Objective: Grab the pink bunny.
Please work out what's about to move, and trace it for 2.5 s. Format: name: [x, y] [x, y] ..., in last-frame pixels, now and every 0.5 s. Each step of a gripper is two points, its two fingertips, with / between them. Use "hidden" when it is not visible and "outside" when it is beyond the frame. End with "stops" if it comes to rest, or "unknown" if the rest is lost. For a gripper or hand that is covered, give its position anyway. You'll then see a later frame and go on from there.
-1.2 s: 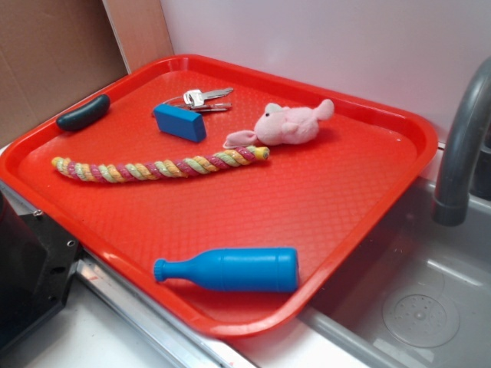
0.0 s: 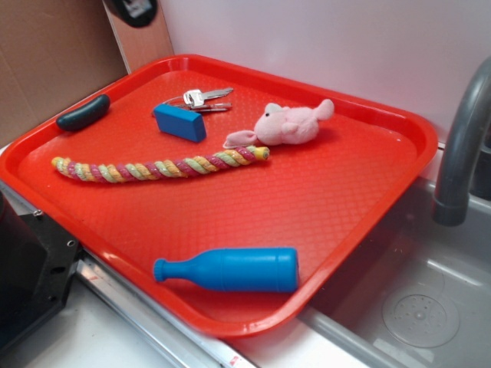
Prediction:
pink plush bunny: [285, 126] [285, 126] [285, 126] [290, 122] [290, 124] [270, 88]
robot's right gripper: outside/[155, 19] [188, 24]/[229, 44] [258, 81]/[297, 102] [289, 109]/[324, 133] [295, 118]/[322, 134] [277, 102]/[304, 116]

